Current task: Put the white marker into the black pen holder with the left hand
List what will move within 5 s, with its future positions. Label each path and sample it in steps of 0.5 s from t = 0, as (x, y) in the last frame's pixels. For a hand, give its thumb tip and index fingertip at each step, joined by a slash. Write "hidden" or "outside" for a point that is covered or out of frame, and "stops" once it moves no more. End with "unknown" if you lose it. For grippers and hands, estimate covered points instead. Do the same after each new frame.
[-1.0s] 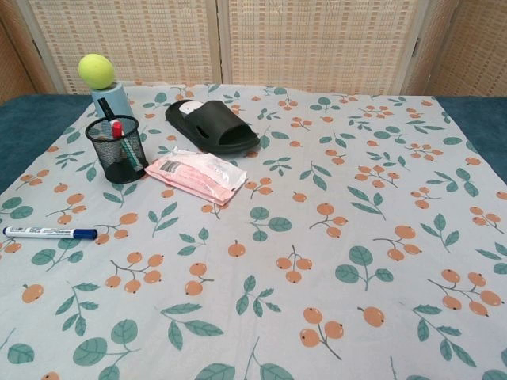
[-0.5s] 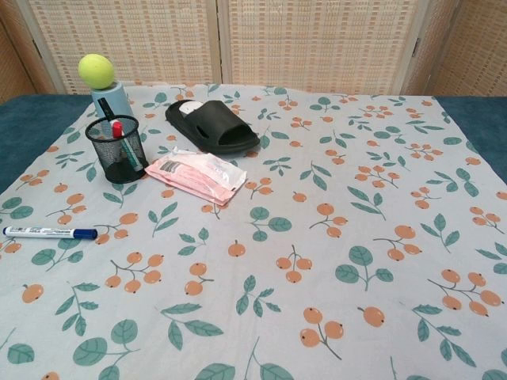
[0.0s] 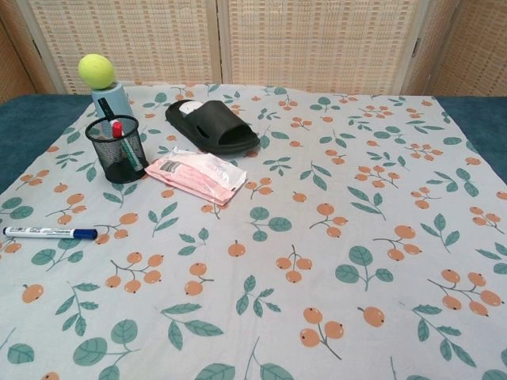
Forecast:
white marker with blue cap: (50, 233) (50, 233) (50, 233) (50, 233) (50, 233) (49, 234) (48, 234) (48, 234) (48, 231) (45, 195) (40, 91)
left robot hand: outside (1, 216)/(50, 125) (58, 235)/(101, 185) (57, 235)/(93, 195) (63, 243)/(92, 212) (70, 245)/(93, 221) (69, 241)/(89, 224) (71, 240)/(89, 225) (69, 236)/(85, 225) (63, 199)/(78, 187) (43, 83)/(53, 67)

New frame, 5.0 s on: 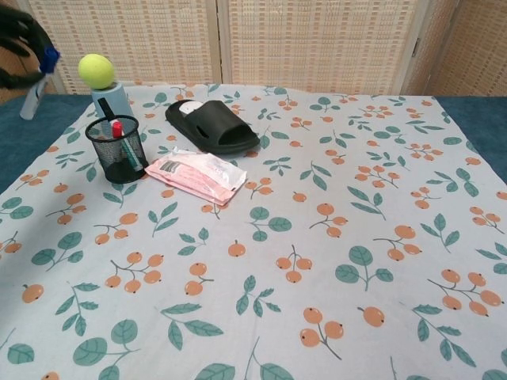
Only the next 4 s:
white marker with blue cap: (40, 84) (70, 38) (95, 65) (103, 85) (103, 110) (110, 146) stops
left robot hand: (42, 75)/(52, 59) (69, 12)/(77, 10) (91, 47)/(101, 44) (98, 67)/(107, 65) (97, 82)/(106, 67) (100, 80)/(109, 36) outside outside outside

